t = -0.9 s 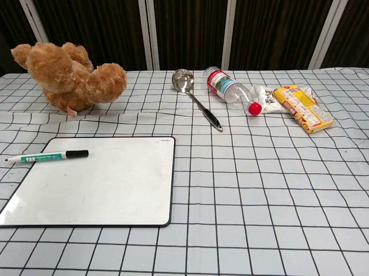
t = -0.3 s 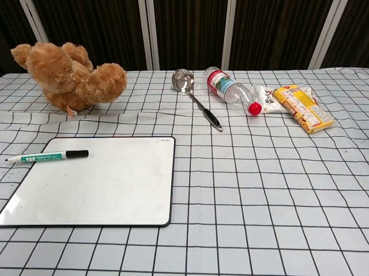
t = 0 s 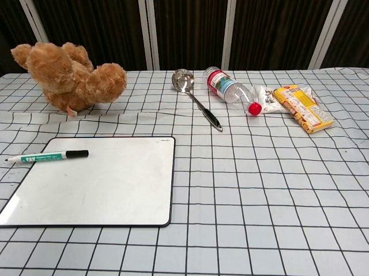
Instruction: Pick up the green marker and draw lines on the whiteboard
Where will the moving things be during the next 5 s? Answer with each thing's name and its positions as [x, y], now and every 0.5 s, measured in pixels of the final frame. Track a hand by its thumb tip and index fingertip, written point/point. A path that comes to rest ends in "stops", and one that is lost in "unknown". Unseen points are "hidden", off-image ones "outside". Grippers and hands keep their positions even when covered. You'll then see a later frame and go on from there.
green marker with black cap: [47, 156] [47, 156] [47, 156] [48, 157] [52, 154] [72, 137] [104, 130] [123, 132] [128, 138] [123, 140] [99, 132]
robot hand with orange thumb: outside [13, 158]/[18, 137] [50, 156]/[54, 141] [54, 160]/[58, 149] [61, 160]/[63, 148] [79, 141]/[79, 128] [109, 134]/[116, 122] [127, 135]/[137, 123] [132, 141]/[141, 129] [127, 143]/[136, 131] [103, 135]/[111, 123]

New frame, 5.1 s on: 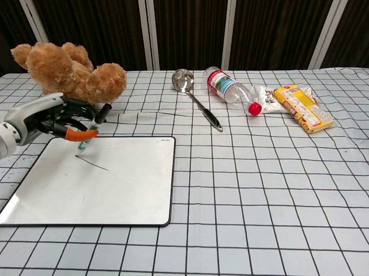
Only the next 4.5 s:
green marker with black cap: [93, 130] [91, 117] [106, 127] [113, 134] [113, 136] [104, 137] [83, 137] [59, 98] [32, 113] [8, 147]
robot hand with orange thumb: [97, 133]/[105, 121] [95, 120]/[104, 109] [110, 130]/[119, 119] [117, 136]/[125, 125] [117, 138]/[125, 127] [108, 139]/[117, 129] [88, 139]/[99, 128] [65, 101]/[77, 90] [39, 117]/[44, 102] [16, 152]/[17, 140]

